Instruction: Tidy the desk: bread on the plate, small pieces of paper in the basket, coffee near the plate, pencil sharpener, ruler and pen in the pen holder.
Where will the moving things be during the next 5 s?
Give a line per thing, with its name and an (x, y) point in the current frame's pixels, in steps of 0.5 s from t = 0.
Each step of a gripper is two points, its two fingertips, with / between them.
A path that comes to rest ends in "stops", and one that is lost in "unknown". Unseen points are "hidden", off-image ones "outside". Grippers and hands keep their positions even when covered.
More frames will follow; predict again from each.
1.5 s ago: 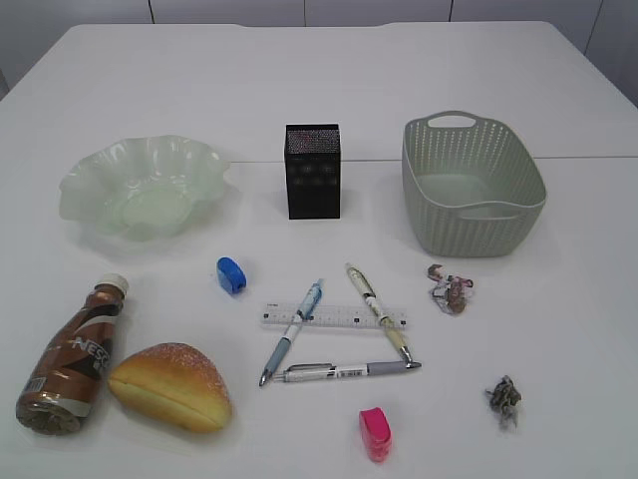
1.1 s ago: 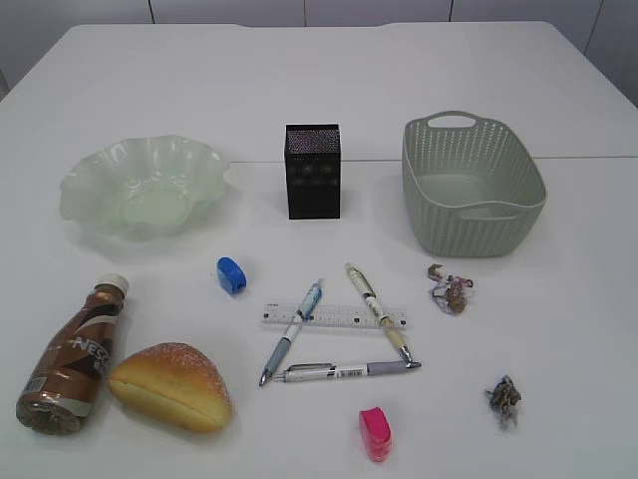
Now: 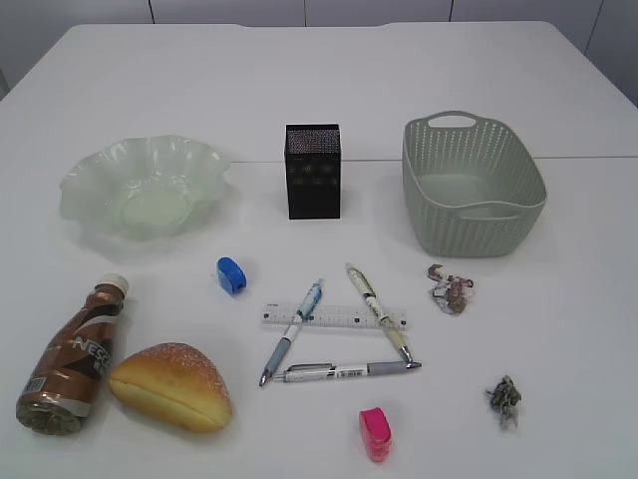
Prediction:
robot's left gripper: outside outside outside outside outside (76, 215)/(102, 254) (151, 309)/(143, 359) (173, 316)/(163, 391) (181, 338)/(166, 410) (182, 349)/(160, 417) (194, 349)/(174, 413)

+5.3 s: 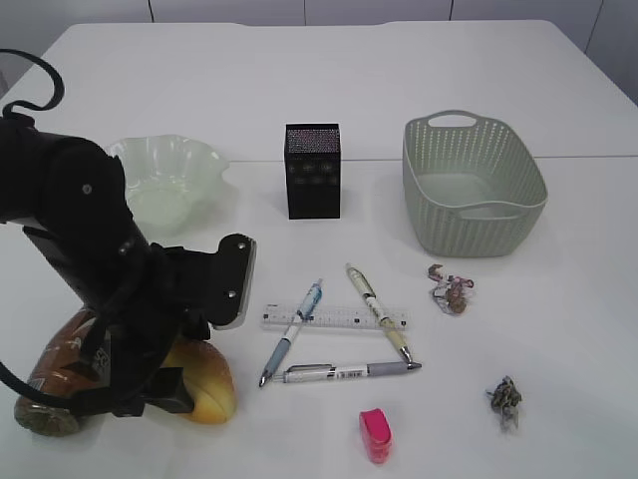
bread roll: (176, 381) (176, 389) (179, 339) (141, 184) (123, 86) (143, 119) (138, 159) (140, 164) (146, 188) (153, 191) (151, 190)
robot's left gripper: (200, 351)/(183, 414) (201, 373)/(189, 421) (201, 351)/(193, 390) (161, 134)/(176, 170) (106, 53)/(137, 73) (141, 101)/(168, 112) (137, 137)/(166, 148) (135, 139)/(172, 153) (133, 143)/(176, 159) (149, 157)/(182, 182) (126, 216)/(160, 236)
robot's right gripper: outside outside outside outside outside (636, 364)/outside (633, 368)/outside (634, 368)/outside (632, 373)/outside (627, 356)/outside (630, 303)/outside

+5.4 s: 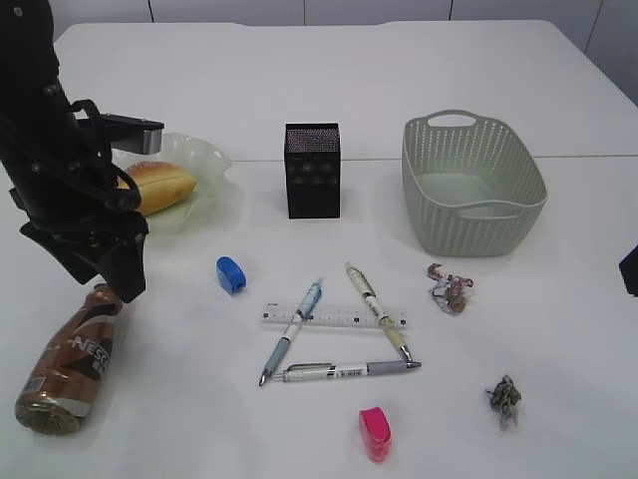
robot's left gripper: (95, 279)/(132, 294) (83, 259)/(125, 271) (17, 301)/(64, 310) (26, 284)/(76, 289) stops
robot's right gripper: (635, 283)/outside (629, 294)/outside (631, 307)/outside (561, 240)/(627, 248) (456, 236)/(513, 235) (436, 259)/(487, 255) (433, 279)/(481, 273) (428, 285)/(475, 279) (425, 288)/(472, 283) (426, 287)/(472, 281) (428, 295)/(473, 289)

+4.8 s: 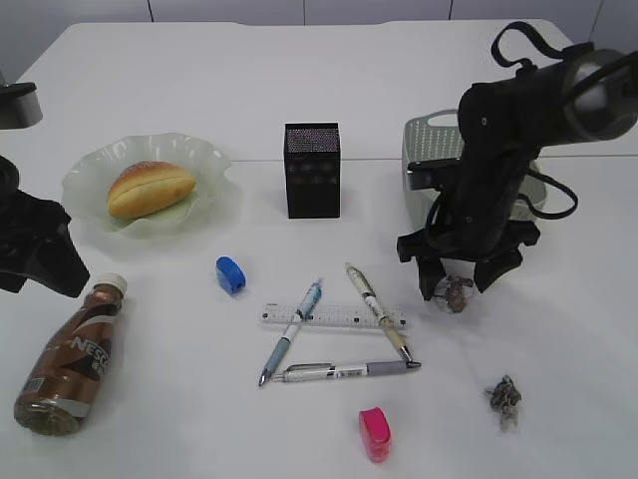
pinkish crumpled paper: (452, 290) (450, 293) (450, 288) (448, 274) (443, 234) (437, 194) (433, 189) (430, 199) stops
robot's left gripper: (28, 282)/(78, 286) (27, 282)/(77, 286) (27, 282)/(77, 286) (27, 281)/(77, 286) (29, 279)/(78, 283) (30, 279)/(79, 282) (31, 279)/(80, 282) (31, 279)/(80, 282) (32, 277)/(81, 281) (36, 275)/(85, 277) (37, 272)/(86, 275)
robot's right gripper: (428, 294)/(474, 288) (430, 300)/(464, 295) (437, 299)/(457, 296) (436, 276)/(457, 274) (439, 184)/(462, 183) (454, 143)/(480, 142) (453, 160)/(506, 156) (458, 247)/(514, 241) (506, 346)/(571, 342) (464, 363)/(531, 381) (461, 391)/(525, 413)

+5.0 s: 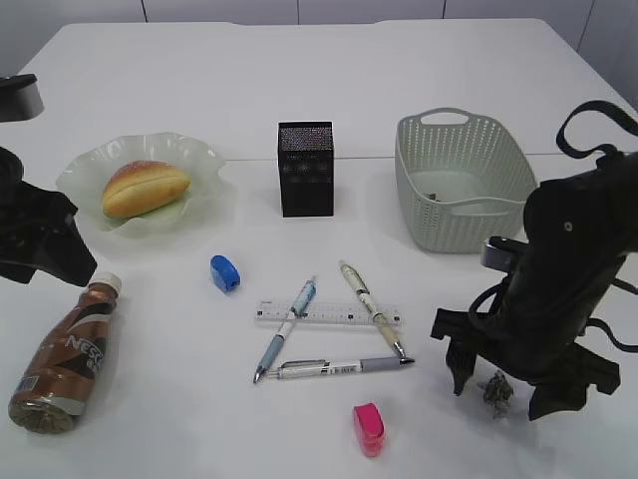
grey crumpled paper: (497, 394) (497, 394) (490, 375) (474, 267) (477, 118) hidden hidden hidden hidden hidden hidden
robot's left gripper: (37, 272)/(86, 275) (38, 270)/(87, 273) (39, 269)/(87, 271) (40, 267)/(88, 269) (40, 267)/(88, 269) (38, 270)/(87, 273) (37, 273)/(85, 275) (40, 266)/(89, 268) (39, 253)/(86, 257) (29, 270)/(79, 275) (49, 306)/(111, 311)
robot's right gripper: (462, 392)/(526, 414) (466, 393)/(512, 408) (484, 397)/(497, 401) (454, 259)/(466, 263) (478, 113)/(489, 116) (445, 146)/(464, 151) (431, 147)/(469, 154) (440, 147)/(484, 148) (421, 239)/(466, 228) (449, 299)/(496, 287) (468, 306)/(517, 293)

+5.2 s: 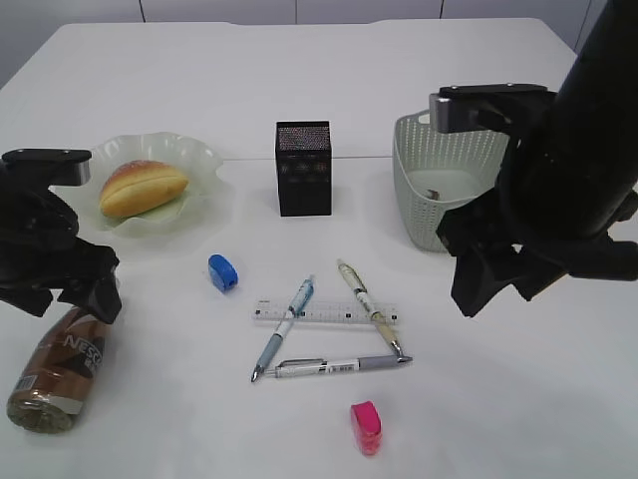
brown coffee bottle: (66, 357) (66, 357) (65, 357) (64, 355) (59, 342) (55, 292) (80, 246) (106, 251) (118, 269) (128, 258) (130, 264)
robot's left gripper: (51, 308)/(112, 314) (46, 299)/(106, 304) (59, 333)/(113, 338) (68, 336)/(103, 340) (71, 327)/(105, 331) (46, 255)/(81, 258) (69, 208)/(102, 212) (109, 258)/(138, 263) (117, 261)/(145, 264) (122, 256)/(155, 260) (119, 266)/(160, 275)

